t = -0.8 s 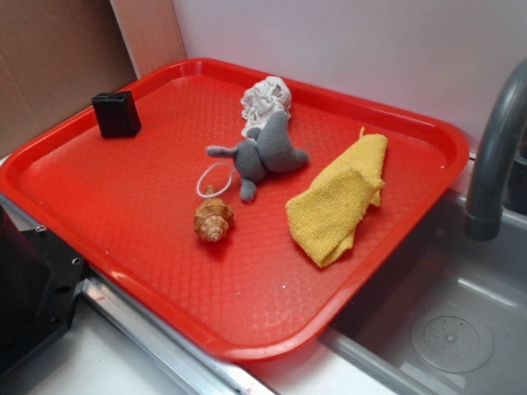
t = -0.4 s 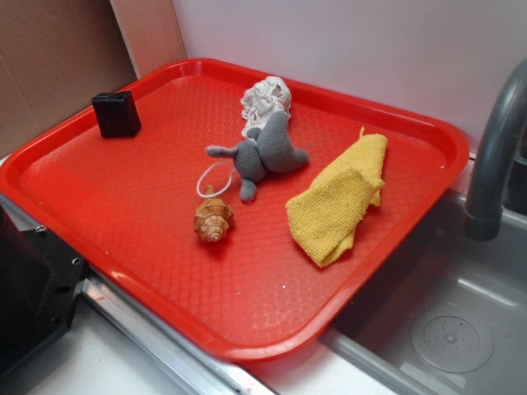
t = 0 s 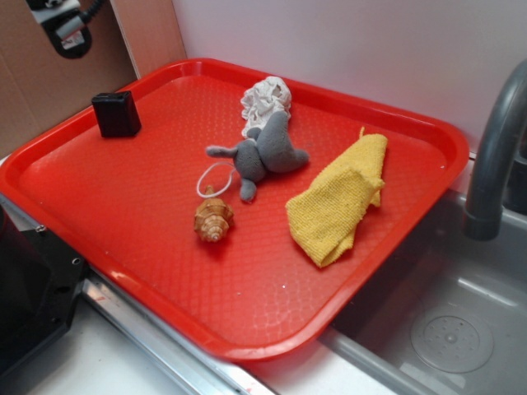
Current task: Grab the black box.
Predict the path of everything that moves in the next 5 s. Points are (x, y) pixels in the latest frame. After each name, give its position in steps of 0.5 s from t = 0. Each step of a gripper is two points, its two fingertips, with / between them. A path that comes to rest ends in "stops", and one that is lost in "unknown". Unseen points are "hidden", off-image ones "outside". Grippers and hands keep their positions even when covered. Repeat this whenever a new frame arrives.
robot's right gripper: (55, 9)/(83, 42) (123, 25)/(119, 57) (173, 41)/(164, 67) (181, 68)/(166, 99) (164, 88)/(150, 118) (155, 62)/(136, 96) (124, 74)/(103, 107) (141, 88)/(116, 119) (139, 92)/(116, 122) (151, 112)/(129, 139) (151, 120)/(135, 140)

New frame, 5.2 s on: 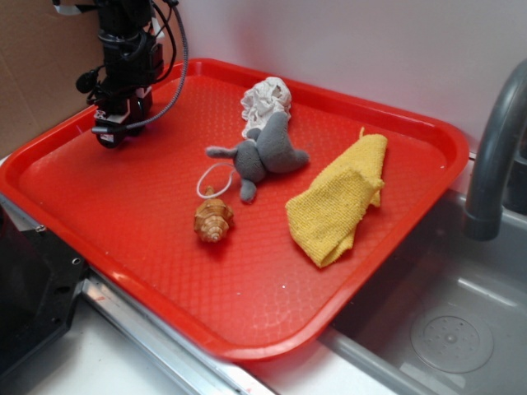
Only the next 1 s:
black box: (120, 115) (131, 104) (155, 21)
robot's right gripper: (150, 121)/(136, 140) (158, 118)/(145, 137) (180, 21)/(186, 40)

